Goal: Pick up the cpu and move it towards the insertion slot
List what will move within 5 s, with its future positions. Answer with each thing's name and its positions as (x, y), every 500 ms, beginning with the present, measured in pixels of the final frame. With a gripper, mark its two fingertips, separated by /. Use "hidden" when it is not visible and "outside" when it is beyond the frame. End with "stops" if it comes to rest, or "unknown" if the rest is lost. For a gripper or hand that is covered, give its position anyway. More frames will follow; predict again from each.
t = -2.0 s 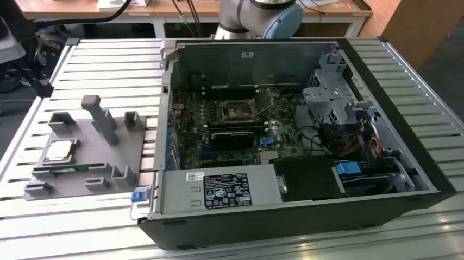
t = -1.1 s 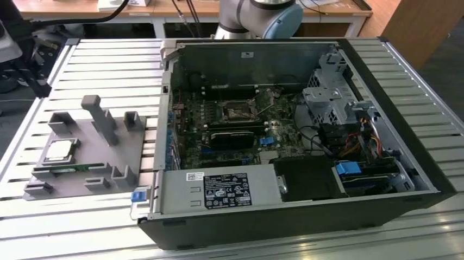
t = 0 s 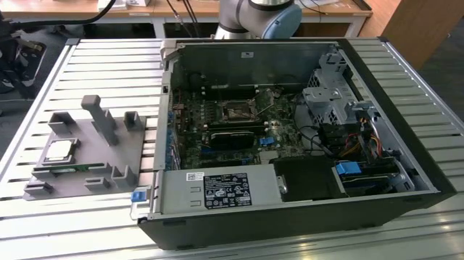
gripper: (31, 94)/(30, 94) (24, 95)/(24, 95) (19, 95)/(18, 95) (17, 97)/(16, 97) (24, 98)/(10, 99) (31, 99)/(4, 100) (34, 101)/(3, 102) (35, 102)/(4, 104) stops

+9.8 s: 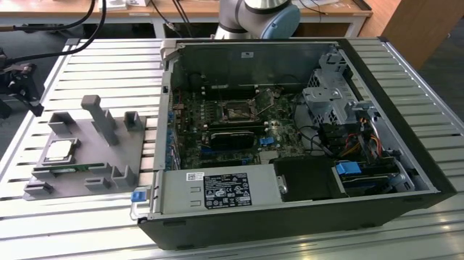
gripper: (38, 112)/(8, 114) (39, 114)/(9, 115) (40, 115)/(11, 117) (42, 117)/(11, 119) (48, 117)/(6, 120) (51, 120)/(6, 123) (53, 123)/(9, 126) (56, 126)/(12, 129) (57, 129)/(14, 132) (59, 130)/(16, 134) (62, 134)/(20, 137)

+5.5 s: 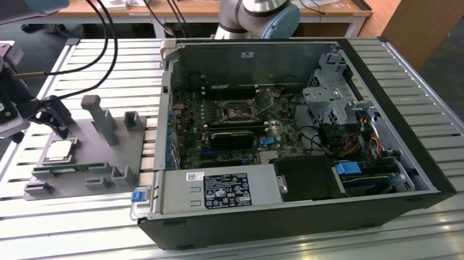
gripper: (63, 135)/(22, 139) (64, 137)/(23, 140) (66, 139)/(26, 142) (68, 140)/(28, 144) (69, 142)/(29, 145) (70, 144)/(31, 147) (72, 146)/(33, 149) (71, 147)/(37, 150) (72, 147)/(38, 151) stops

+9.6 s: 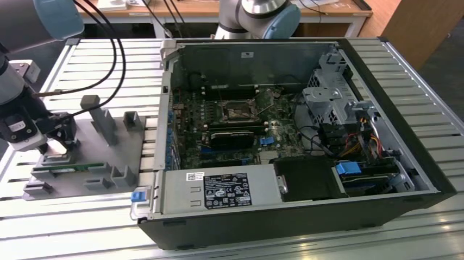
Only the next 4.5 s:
gripper: (69, 148)/(47, 150) (68, 147)/(46, 149) (67, 146)/(45, 148) (66, 145)/(44, 147) (65, 144)/(43, 146) (65, 143)/(42, 145) stops

